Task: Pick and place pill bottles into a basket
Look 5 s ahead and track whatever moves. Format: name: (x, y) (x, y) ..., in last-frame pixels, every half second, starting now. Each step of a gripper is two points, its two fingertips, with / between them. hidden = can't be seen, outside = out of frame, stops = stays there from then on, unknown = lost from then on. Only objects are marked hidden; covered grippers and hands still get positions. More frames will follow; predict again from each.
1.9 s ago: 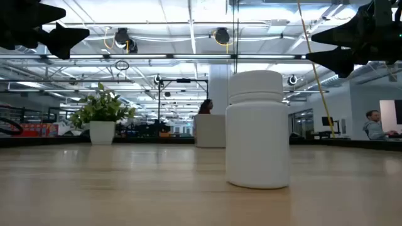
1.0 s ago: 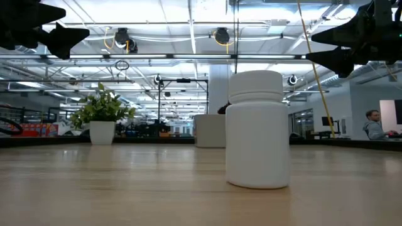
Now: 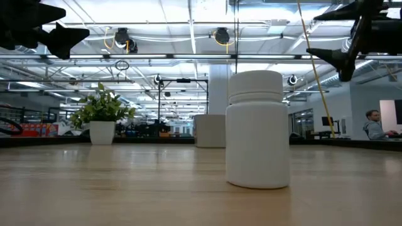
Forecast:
robot's left gripper: (88, 31)/(63, 11) (93, 36)/(76, 11) (94, 36)/(82, 4) (94, 25)/outside (97, 33)/(89, 1) (98, 35)/(91, 2) (98, 34)/(91, 1) (96, 31)/outside (91, 22)/outside (91, 27)/outside (88, 25)/outside
robot's right gripper: (309, 28)/(304, 54) (308, 34)/(306, 60) (308, 30)/(304, 56) (299, 23)/(298, 30) outside outside outside outside outside/(251, 1) outside/(268, 31) outside/(257, 40)

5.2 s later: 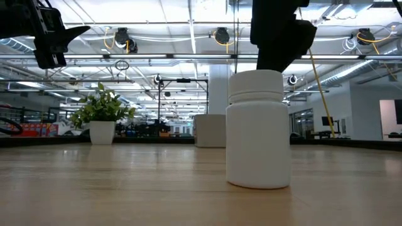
white pill bottle: (258, 130) (249, 130) (241, 130) (220, 129) (211, 129) (207, 129) (209, 129) (204, 129) (203, 126) (211, 118) (213, 92)
robot's right gripper: (260, 8)/(262, 55) (253, 22)/(256, 68) (244, 28)/(250, 72) (229, 30)/(238, 76) (206, 19)/(220, 66) (195, 18)/(212, 69) (189, 18)/(206, 67) (197, 20)/(211, 70) (194, 41)/(207, 83) (196, 45)/(205, 74) (200, 51)/(209, 69)

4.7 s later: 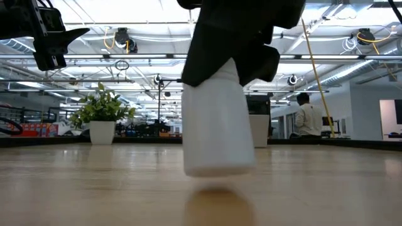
white pill bottle: (215, 114) (211, 77) (227, 54) (231, 77) (240, 101) (246, 120) hidden hidden hidden hidden hidden
robot's left gripper: (87, 27)/outside (88, 25)/outside (89, 26)/outside (89, 26)/outside (89, 26)/outside (90, 26)/outside (91, 28)/outside (92, 28)/outside (92, 28)/outside (92, 27)/outside outside
robot's right gripper: (200, 47)/(208, 72) (201, 45)/(210, 57) (220, 41)/(228, 46) (226, 67)/(232, 70) (231, 98)/(237, 100) (238, 111)/(245, 113) (234, 113)/(241, 115) (233, 121)/(240, 122) (231, 121)/(241, 122) (225, 102)/(239, 107) (227, 27)/(238, 45)

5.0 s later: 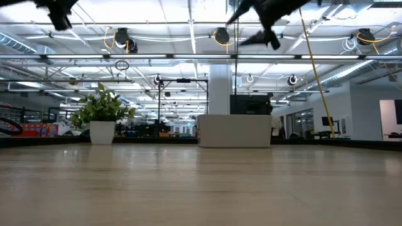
white pill bottle: hidden hidden hidden hidden hidden hidden hidden hidden hidden (23, 122) (93, 94)
robot's left gripper: outside (81, 4)/outside (0, 46)/(2, 35) outside outside outside outside outside outside outside (79, 99)/(90, 86)
robot's right gripper: (227, 27)/(238, 45) outside outside outside stops

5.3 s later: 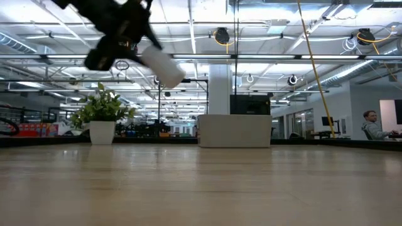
white pill bottle: (163, 67) (184, 56) (204, 52) (217, 74) (211, 92) (212, 101) (211, 108) (210, 119) (211, 123) hidden hidden
robot's left gripper: (149, 65)/(160, 49) (184, 34)/(190, 21) (199, 50)/(204, 38) (209, 74)/(216, 65) (204, 91)/(211, 85) (208, 97)/(214, 93) (207, 107)/(212, 104) (207, 115)/(212, 113) (213, 116)/(219, 114) (203, 122)/(209, 120) (205, 122)/(211, 120)

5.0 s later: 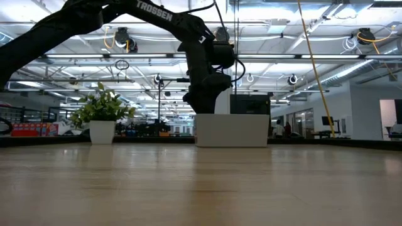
robot's left gripper: (205, 122)/(211, 120) (206, 118)/(214, 115) (212, 79)/(221, 71) outside outside outside outside stops

